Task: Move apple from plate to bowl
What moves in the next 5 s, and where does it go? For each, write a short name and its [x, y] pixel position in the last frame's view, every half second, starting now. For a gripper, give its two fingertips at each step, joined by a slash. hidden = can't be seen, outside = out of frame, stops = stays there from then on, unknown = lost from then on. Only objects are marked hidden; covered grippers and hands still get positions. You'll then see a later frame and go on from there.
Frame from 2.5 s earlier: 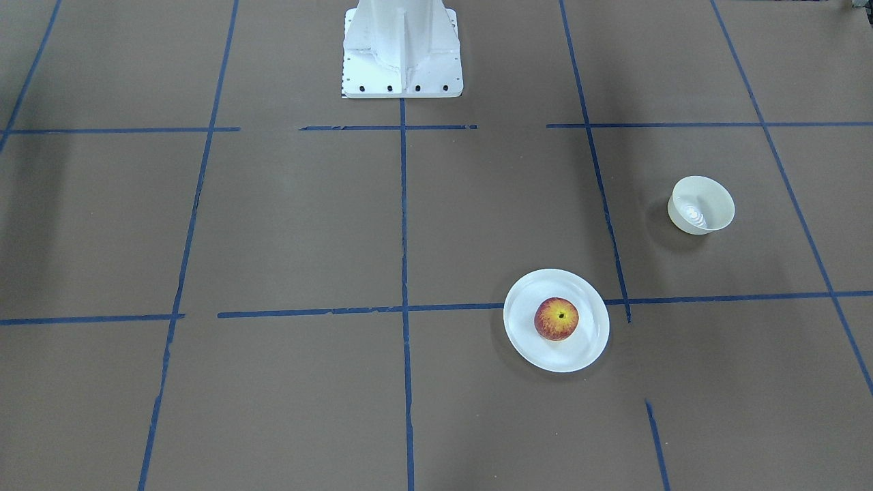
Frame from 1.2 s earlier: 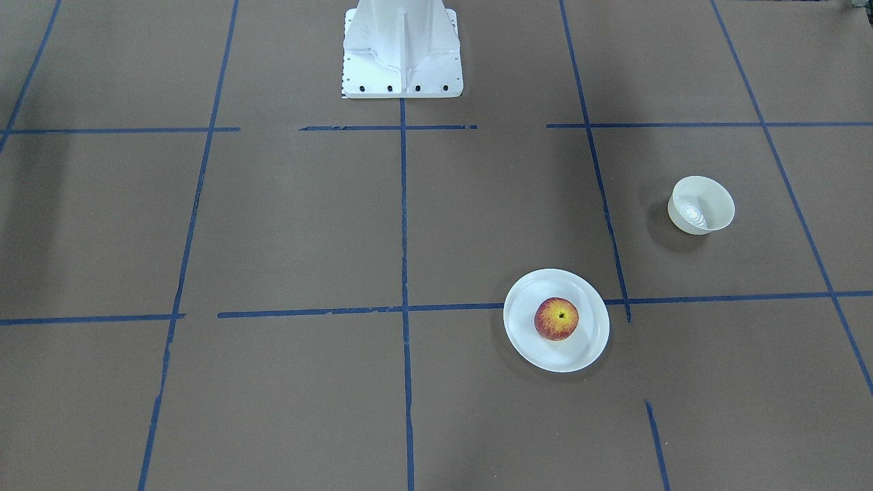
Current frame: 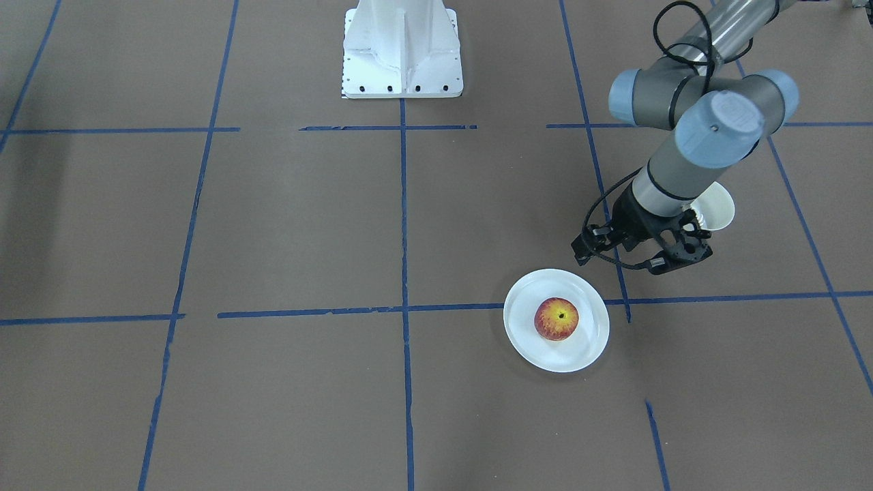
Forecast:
red-yellow apple: [557, 319] [557, 319] [557, 319] [558, 319] [561, 319] [586, 299] [660, 233] [695, 209] [710, 207] stops
robot's left gripper: [625, 247]/[582, 259] [596, 280]/[552, 294] [583, 303]/[538, 318] [579, 312]/[535, 328] [575, 315]/[537, 329] [590, 302]/[556, 313] [666, 227]/[630, 232] [726, 192]/[691, 196] [733, 197]/[701, 202] [732, 206]/[700, 211] [723, 204]/[692, 209]

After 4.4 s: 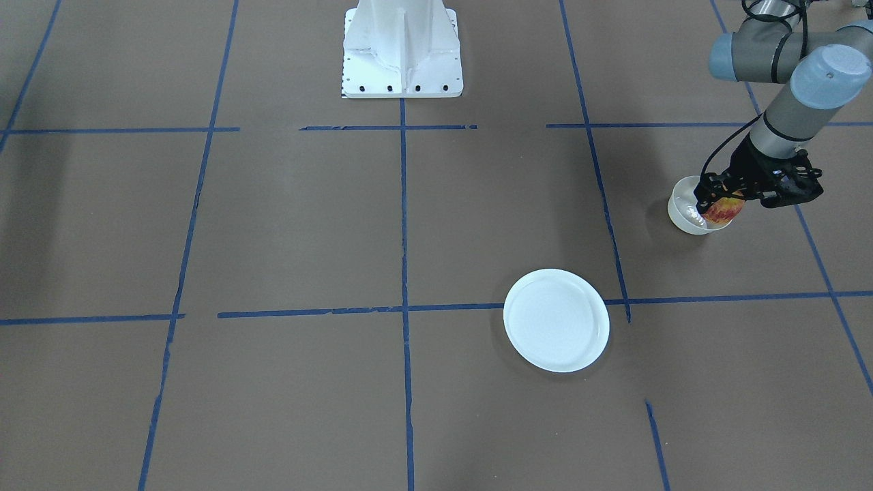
red-yellow apple: [723, 206] [717, 206] [711, 207] [705, 207] [702, 206] stops
robot's left gripper: [732, 205]/[700, 210] [724, 204]/[693, 209] [720, 205]/[689, 210] [716, 206]/[683, 211] [718, 197]/[677, 201] [798, 168]/[750, 170] outside outside outside outside outside

